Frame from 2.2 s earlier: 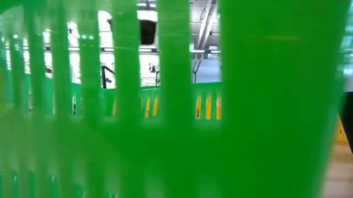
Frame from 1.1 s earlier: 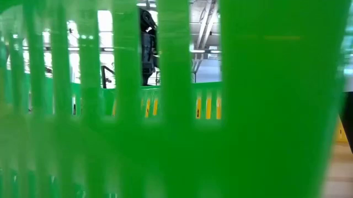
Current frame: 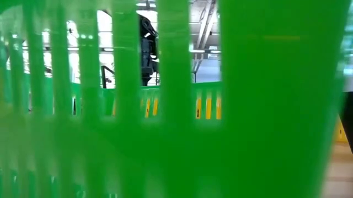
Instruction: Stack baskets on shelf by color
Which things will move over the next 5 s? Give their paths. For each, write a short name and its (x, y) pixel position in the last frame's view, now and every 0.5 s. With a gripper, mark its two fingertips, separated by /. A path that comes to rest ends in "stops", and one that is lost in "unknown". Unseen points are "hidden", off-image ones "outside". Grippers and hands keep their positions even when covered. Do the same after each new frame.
left gripper: (139, 92)/(147, 92) (156, 75)/(161, 75) (165, 58)/(172, 58) (159, 53)/(175, 53) (153, 92)/(175, 92) (160, 86)/(176, 86) (158, 99)/(176, 99) (163, 105)/(172, 105) (164, 109)/(170, 109) (165, 109)/(170, 109) (170, 95)/(175, 95)

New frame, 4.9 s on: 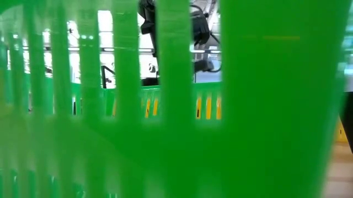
small black basket: hidden (205, 47) (185, 55) (165, 63) (145, 71) (145, 80) (144, 90) (143, 92) hidden hidden hidden
left gripper: (167, 107)/(172, 107) (180, 47)/(185, 46) (164, 54)/(168, 53) (147, 61)/(152, 61) (131, 67)/(136, 68) (134, 77)/(138, 78) (136, 87)/(140, 88) (135, 88)/(140, 89) (131, 87)/(142, 87) (128, 84)/(145, 84) (128, 85)/(145, 85)

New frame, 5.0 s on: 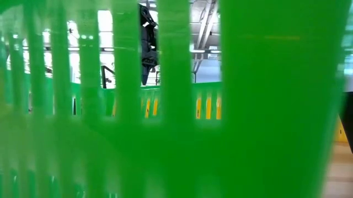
left gripper: (128, 85)/(145, 85) (129, 87)/(145, 87) (141, 84)/(150, 83) (144, 86)/(150, 85) (141, 90)/(146, 90) (142, 88)/(147, 88) (142, 86)/(147, 87) outside outside (62, 40)/(74, 41) (38, 49)/(55, 51)

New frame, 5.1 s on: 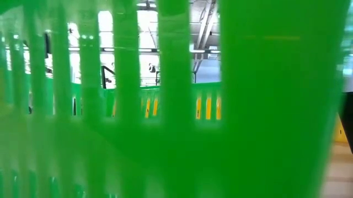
small black basket: (350, 120) (350, 120) (349, 120) (349, 121) (347, 123) (342, 127) (303, 117) (256, 105) (218, 95) (214, 96) (210, 99)
left gripper: (32, 52)/(51, 54) (35, 47)/(52, 50) (42, 45)/(60, 46) (49, 43)/(68, 42) (53, 42)/(73, 40) (53, 42)/(73, 40) (53, 42)/(74, 39) (53, 42)/(74, 39) (57, 41)/(75, 38) (72, 42)/(78, 34) (78, 41)/(82, 35)
right gripper: outside outside outside outside outside outside outside outside (237, 86)/(242, 86) (233, 90)/(239, 90) (230, 94)/(236, 94)

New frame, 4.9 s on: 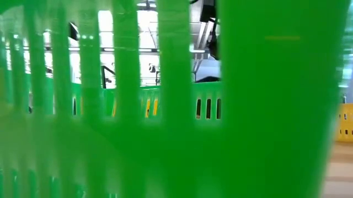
small black basket: (211, 98) (207, 103) (206, 95) (202, 74) (198, 54) (197, 42) (199, 45) (197, 47) (189, 39) (181, 31) (156, 42)
left gripper: (78, 41)/(82, 35) (79, 41)/(82, 36) (105, 39)/(112, 31) (125, 38)/(131, 31) (145, 37)/(149, 32) (158, 40)/(162, 35) (162, 43)/(167, 33) (163, 43)/(166, 36) (163, 39)/(165, 33) (162, 34)/(165, 30) (142, 42)/(146, 39)
right gripper: (232, 92)/(237, 92) (225, 101)/(231, 101) (220, 83)/(226, 83) (212, 61)/(217, 61) (204, 39)/(209, 40) (199, 28)/(203, 28) (204, 33)/(208, 34) (204, 34)/(208, 35) (197, 25)/(202, 26) (191, 16)/(195, 18) outside

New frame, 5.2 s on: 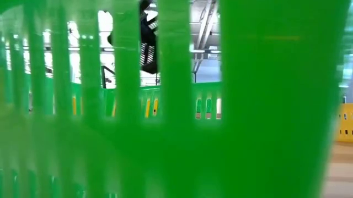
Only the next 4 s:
small black basket: (146, 47) (141, 30) (141, 48) (144, 62) (146, 69) (145, 75) (143, 86) (143, 89) (142, 92)
left gripper: (135, 45)/(138, 42) (126, 24)/(131, 22) (126, 42)/(131, 41) (129, 59)/(133, 58) (129, 66)/(133, 65) (128, 71)/(133, 71) (128, 84)/(135, 84) (119, 88)/(139, 86) (111, 91)/(142, 87)

